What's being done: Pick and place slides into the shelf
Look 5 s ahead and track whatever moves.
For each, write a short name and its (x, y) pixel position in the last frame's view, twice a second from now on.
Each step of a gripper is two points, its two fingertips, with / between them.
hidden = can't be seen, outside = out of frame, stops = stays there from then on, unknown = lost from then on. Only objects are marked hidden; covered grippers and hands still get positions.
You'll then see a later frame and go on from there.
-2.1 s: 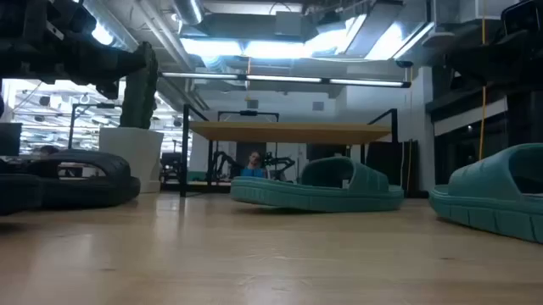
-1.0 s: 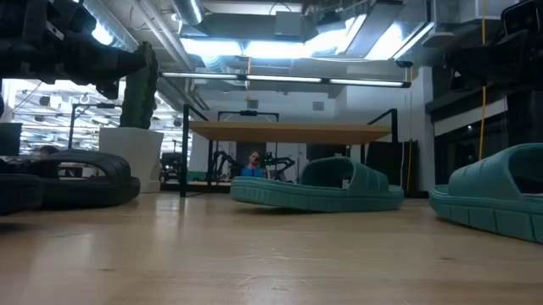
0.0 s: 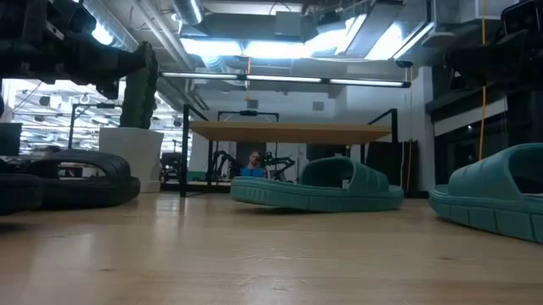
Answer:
robot's left gripper: (147, 63)/(147, 63) (147, 63)/(147, 63) (147, 63)/(147, 63) (147, 63)/(147, 63) (147, 64)/(147, 64) (147, 64)/(147, 64) (147, 64)/(147, 64) (145, 79)/(145, 79) (148, 63)/(148, 63) (163, 44)/(163, 44) (183, 25)/(183, 25)
robot's right gripper: (450, 55)/(447, 56) (450, 55)/(447, 56) (450, 55)/(447, 56) (449, 56)/(446, 57) (449, 56)/(446, 57) (449, 56)/(446, 57) (449, 55)/(446, 56) (448, 54)/(445, 56) (434, 52)/(432, 54) (429, 36)/(427, 38) outside

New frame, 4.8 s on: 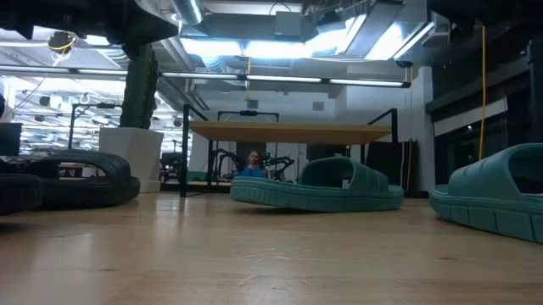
robot's left gripper: (179, 32)/(179, 32) (178, 2)/(178, 2) outside outside outside (168, 1)/(168, 1) (168, 0)/(168, 0) (168, 1)/(168, 1) (168, 1)/(168, 1) (167, 3)/(167, 3) (165, 11)/(165, 11)
robot's right gripper: (430, 1)/(428, 3) (429, 7)/(427, 9) (406, 52)/(405, 53) (412, 28)/(412, 29) (408, 53)/(408, 53) (450, 64)/(450, 64) (520, 86)/(519, 86) outside outside outside outside

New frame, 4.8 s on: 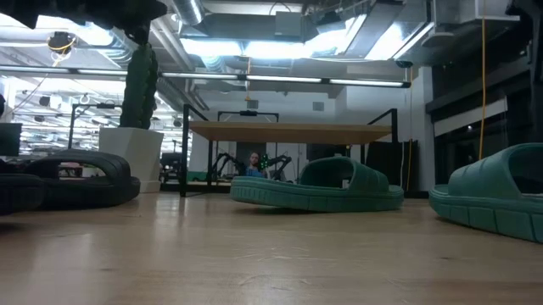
robot's left gripper: (165, 11)/(165, 11) (165, 11)/(165, 11) (165, 13)/(165, 13) (163, 21)/(163, 21) (181, 49)/(181, 49) (201, 69)/(201, 69) stops
robot's right gripper: outside outside outside outside outside (522, 89)/(497, 95) (368, 97)/(378, 100) (336, 163)/(347, 154) (345, 173)/(356, 162) (352, 170)/(357, 164) (354, 167)/(354, 167)

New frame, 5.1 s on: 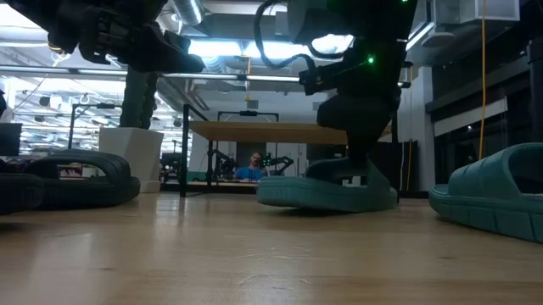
green slide sandal: (330, 187) (331, 153) (328, 139) (313, 88) (286, 64) (258, 60) (246, 77) (245, 87) (239, 83) (235, 88) (233, 103)
robot's left gripper: (201, 68)/(201, 68) (197, 34)/(197, 34) (190, 19)/(190, 19) (190, 19)/(190, 19) (191, 21)/(191, 21) (182, 9)/(182, 9) (171, 32)/(171, 32) (171, 47)/(171, 47) stops
robot's right gripper: (354, 165)/(355, 165) (348, 133)/(348, 132) (339, 125)/(339, 125) (314, 79)/(314, 79) (293, 52)/(293, 51) (267, 51)/(267, 50) (258, 66)/(258, 66) (254, 77)/(255, 77) (250, 82)/(251, 82) (250, 82)/(251, 82) (248, 102)/(249, 102)

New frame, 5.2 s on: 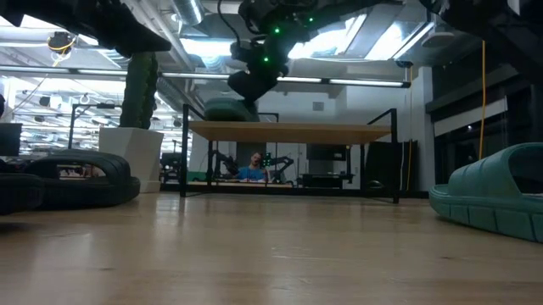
green slide sandal: (232, 108) (228, 108) (226, 105) (223, 103) (221, 111) (221, 111) (219, 112) (215, 110) stops
robot's left gripper: (171, 47)/(171, 47) (171, 48)/(171, 48) (167, 56)/(167, 56) stops
robot's right gripper: (247, 104)/(247, 104) (240, 101)/(241, 101) (241, 100)/(241, 100) (238, 96)/(239, 96) (236, 106)/(237, 106) (235, 105)/(236, 105) (231, 105)/(234, 104) (226, 103)/(229, 102) (223, 104)/(229, 102) (224, 91)/(234, 90) (265, 48)/(270, 49)

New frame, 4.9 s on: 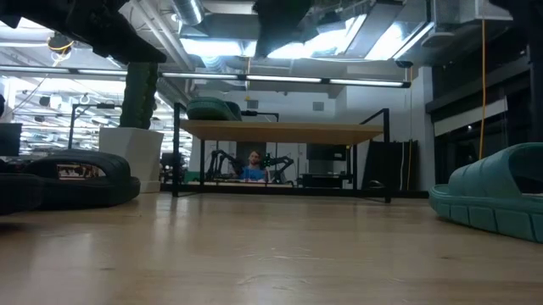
robot's right gripper: (255, 57)/(261, 58) (287, 42)/(290, 45) (327, 32)/(327, 40) (396, 20)/(390, 33) outside outside/(533, 39) outside outside outside outside outside

